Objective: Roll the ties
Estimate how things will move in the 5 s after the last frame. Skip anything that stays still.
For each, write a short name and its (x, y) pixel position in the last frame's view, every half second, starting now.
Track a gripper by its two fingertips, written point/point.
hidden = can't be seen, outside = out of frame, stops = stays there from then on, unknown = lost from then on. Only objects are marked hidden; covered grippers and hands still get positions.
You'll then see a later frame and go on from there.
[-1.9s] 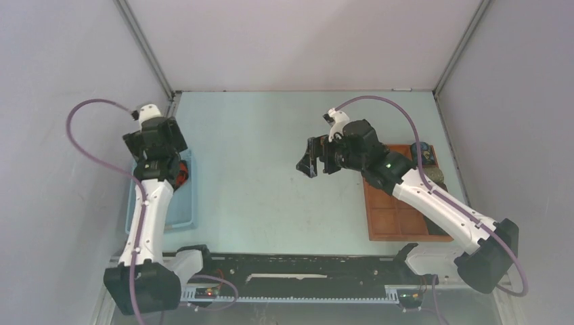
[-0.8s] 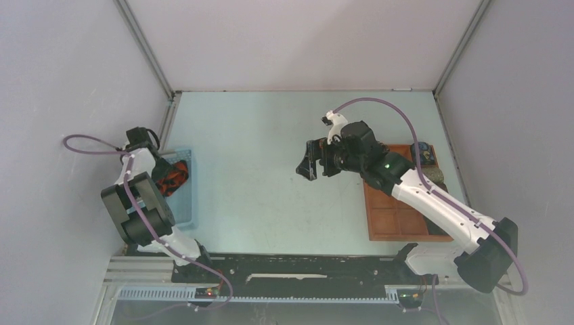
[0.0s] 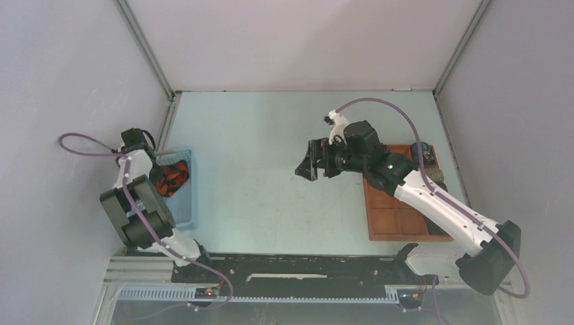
orange and navy striped tie: (173, 179) (177, 173) (217, 112) (267, 79) (308, 144) (308, 170) (306, 181) (302, 184) (302, 184) (303, 183) (307, 172)
robot's left gripper: (153, 185)/(153, 185) (169, 147)/(169, 147) (226, 80)/(226, 80) (268, 41)/(268, 41) (275, 142)/(275, 142) (266, 177)/(266, 177) (251, 206)/(271, 208) (240, 196)/(260, 197) (236, 196)/(255, 196) (235, 196)/(252, 196) (234, 193)/(251, 193)
robot's right gripper: (296, 171)/(316, 165) (324, 120)/(339, 128) (342, 90)/(351, 108) (350, 88)/(353, 106) (355, 88)/(354, 104) (348, 93)/(349, 108) (325, 140)/(342, 155) (320, 162)/(335, 171) (323, 163)/(333, 168) (325, 162)/(334, 165) (327, 147)/(336, 150)

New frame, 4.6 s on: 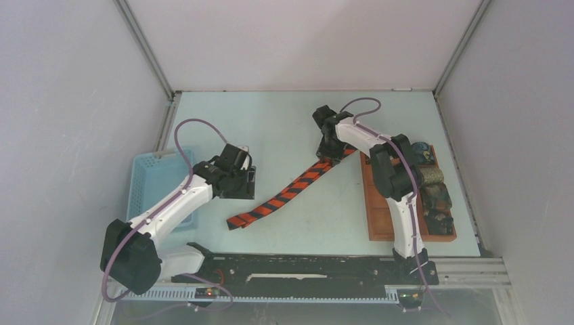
orange and navy striped tie: (303, 182) (309, 169) (314, 157) (314, 157) (314, 157) (311, 159) (305, 161) stops
robot's left gripper: (235, 195)/(252, 196) (234, 193)/(251, 193) (232, 190)/(245, 187) (232, 206)/(242, 201) (242, 205)/(249, 200) (252, 196)/(252, 196) (243, 171)/(243, 171) (225, 180)/(243, 171) (214, 190)/(229, 182) (218, 197)/(231, 190) (214, 193)/(228, 187)
robot's right gripper: (325, 161)/(333, 164) (328, 145)/(336, 148) (333, 132)/(345, 135) (329, 133)/(343, 136) (327, 164)/(339, 165) (327, 164)/(339, 166) (329, 163)/(340, 165) (330, 164)/(340, 167) (332, 143)/(343, 147) (345, 122)/(357, 124) (354, 122)/(365, 123)

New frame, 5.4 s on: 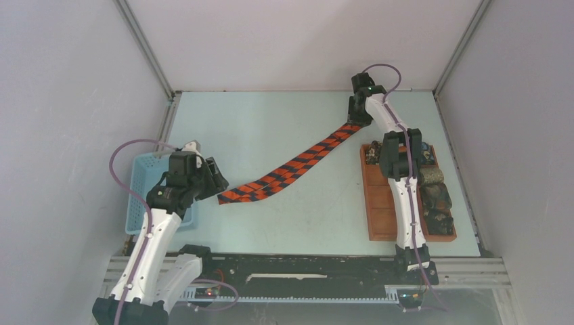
robot's left gripper: (213, 188)/(227, 183) (213, 188)/(227, 182) (213, 187)/(227, 182) (213, 187)/(227, 182) (213, 188)/(226, 182) (218, 210)/(228, 200) (219, 189)/(228, 179) (232, 179)/(243, 173) (246, 186)/(247, 185) (255, 185)/(255, 185) (258, 193)/(258, 193)
robot's right gripper: (353, 126)/(361, 126) (354, 127)/(354, 127) (358, 119)/(358, 119) (366, 110)/(366, 110) (359, 111)/(367, 112) (336, 132)/(343, 133) (291, 173)/(294, 173) (284, 189)/(286, 188) (288, 192)/(290, 192) (292, 189)/(294, 189) (294, 187)/(296, 187)

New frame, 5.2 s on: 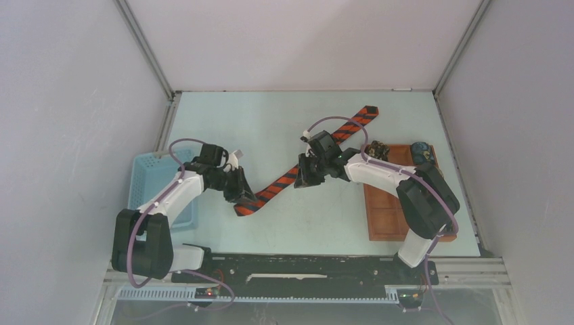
robot's left gripper: (256, 201)/(257, 201) (235, 192)/(252, 185) (230, 190)/(239, 186) (234, 196)/(241, 194) (237, 200)/(243, 198) (236, 201)/(242, 199) (235, 202)/(240, 200) (233, 201)/(239, 198) (221, 209)/(230, 201) (216, 216)/(223, 209) (228, 213)/(236, 206)
robot's right gripper: (295, 186)/(297, 186) (293, 185)/(295, 185) (290, 193)/(290, 193) (290, 184)/(290, 184) (266, 170)/(284, 167) (266, 164)/(284, 160) (269, 159)/(286, 151) (273, 152)/(289, 145) (301, 147)/(320, 143) (311, 156)/(330, 156) (310, 157)/(328, 156)

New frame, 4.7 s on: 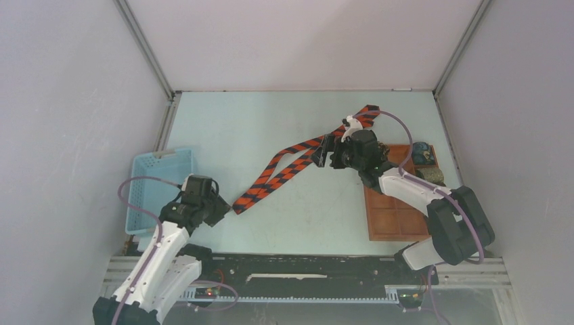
robot's left gripper: (223, 215)/(231, 208) (232, 211)/(239, 204) (236, 212)/(240, 209) (237, 210)/(237, 210) (236, 210)/(236, 210) (237, 210)/(237, 210) (238, 209)/(238, 209) (233, 210)/(242, 204) (233, 210)/(242, 204) (232, 211)/(241, 204) (230, 214)/(238, 207)
robot's right gripper: (310, 156)/(329, 156) (310, 156)/(328, 156) (314, 153)/(332, 155) (312, 138)/(332, 145) (281, 158)/(295, 161) (280, 163)/(287, 165) (281, 163)/(281, 163) (286, 163)/(286, 163) (291, 174)/(291, 174) stops

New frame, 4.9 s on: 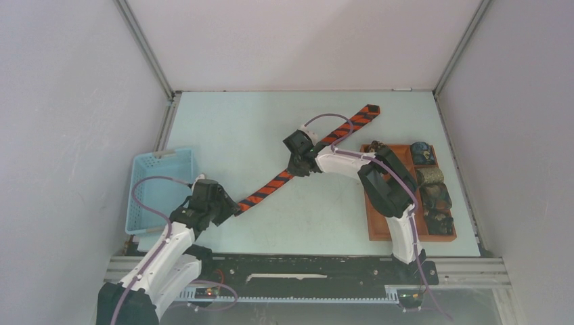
robot's left gripper: (230, 214)/(239, 207) (231, 213)/(239, 206) (234, 213)/(237, 210) (235, 211)/(236, 210) (236, 210)/(236, 210) (235, 204)/(235, 204) (235, 204)/(235, 204) (235, 201)/(235, 201) stops
robot's right gripper: (291, 172)/(292, 173) (290, 169)/(293, 170) (285, 158)/(287, 158) (295, 169)/(295, 169) (292, 169)/(293, 169) (254, 193)/(254, 193) (243, 197)/(243, 197) (246, 201)/(246, 201) (244, 200)/(244, 200) (240, 202)/(240, 202) (239, 202)/(239, 202)

